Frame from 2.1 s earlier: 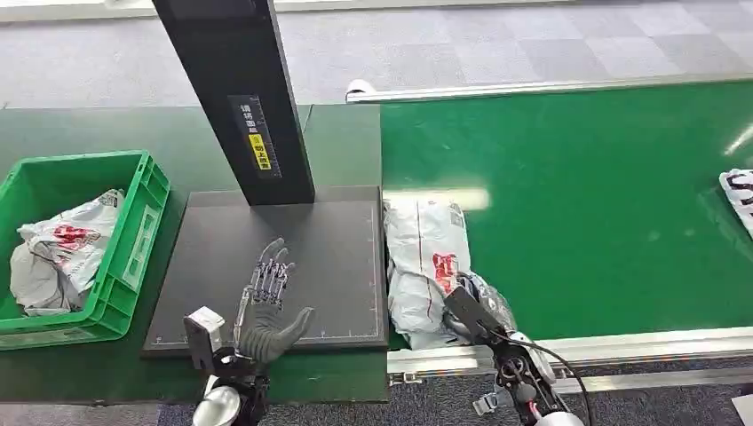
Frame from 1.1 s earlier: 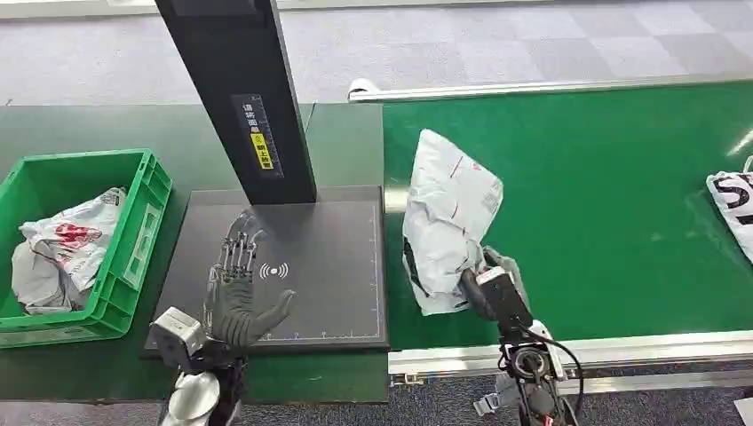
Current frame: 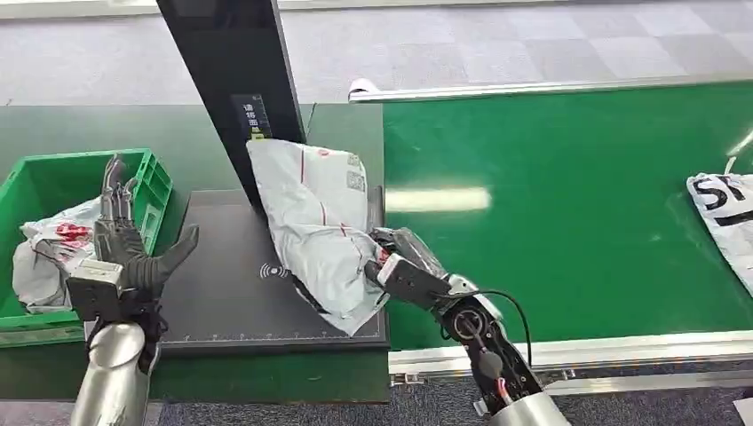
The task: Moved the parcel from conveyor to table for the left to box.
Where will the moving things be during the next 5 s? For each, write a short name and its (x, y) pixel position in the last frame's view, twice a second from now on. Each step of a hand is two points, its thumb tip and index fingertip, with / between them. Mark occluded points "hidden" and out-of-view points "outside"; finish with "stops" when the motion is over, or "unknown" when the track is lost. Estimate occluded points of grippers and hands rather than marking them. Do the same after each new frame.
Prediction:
small white parcel with red print: (318, 231) (286, 268) (279, 300) (280, 301) (280, 302) (280, 302) (283, 302) (286, 305) stops
large white parcel with SF logo: (751, 244) (751, 246) (751, 248) (749, 250) (741, 251) (732, 252) (724, 254) (715, 255) (707, 255) (699, 255) (691, 257)
left robot hand: (194, 227)/(133, 181) (188, 226)/(127, 184) (189, 233)/(130, 188) (208, 251)/(158, 201) (253, 287)/(228, 223) (290, 316)/(286, 241) (298, 318)/(299, 248) (269, 277)/(276, 250) (224, 222)/(234, 229) (253, 242)/(254, 188) (262, 269)/(249, 179)
right robot hand: (368, 267)/(374, 234) (337, 295)/(339, 261) (344, 298)/(348, 227) (383, 282)/(394, 209) (421, 290)/(442, 221) (451, 297)/(480, 231) (451, 297)/(482, 232) (453, 301)/(486, 237) stops

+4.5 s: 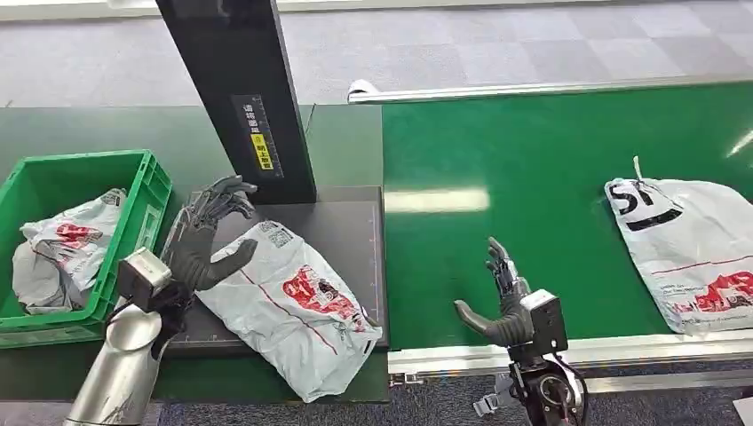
small white parcel with red print: (288, 307) (288, 307) (288, 307) (288, 307) (292, 308) (294, 313) (252, 248) (166, 173) (110, 168) (68, 193) (58, 211)
large white parcel with SF logo: (699, 255) (691, 257) (682, 257) (673, 258) (666, 259) (658, 259) (650, 259) (641, 260) (633, 261) (625, 261) (617, 261)
left robot hand: (253, 242)/(254, 188) (262, 269)/(249, 179) (265, 300)/(267, 221) (269, 324)/(279, 248) (281, 326)/(294, 266) (284, 299)/(282, 279) (230, 237)/(215, 219) (142, 173)/(117, 159) (99, 168)/(74, 154) (58, 182)/(36, 167) (42, 196)/(11, 171)

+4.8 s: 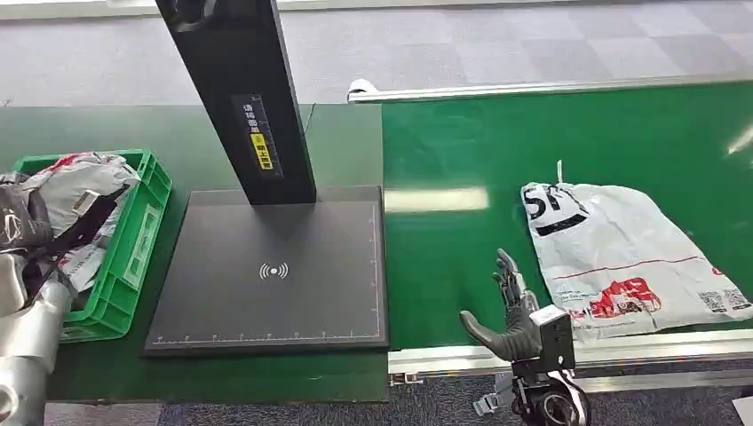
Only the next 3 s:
large white parcel with SF logo: (620, 261) (612, 261) (603, 261) (594, 261) (585, 261) (574, 261) (566, 262)
left robot hand: (36, 192)/(14, 177) (51, 202)/(7, 163) (61, 209)/(4, 158) (72, 202)/(16, 153) (95, 184)/(15, 149) (129, 179)/(24, 149) (172, 215)/(105, 154)

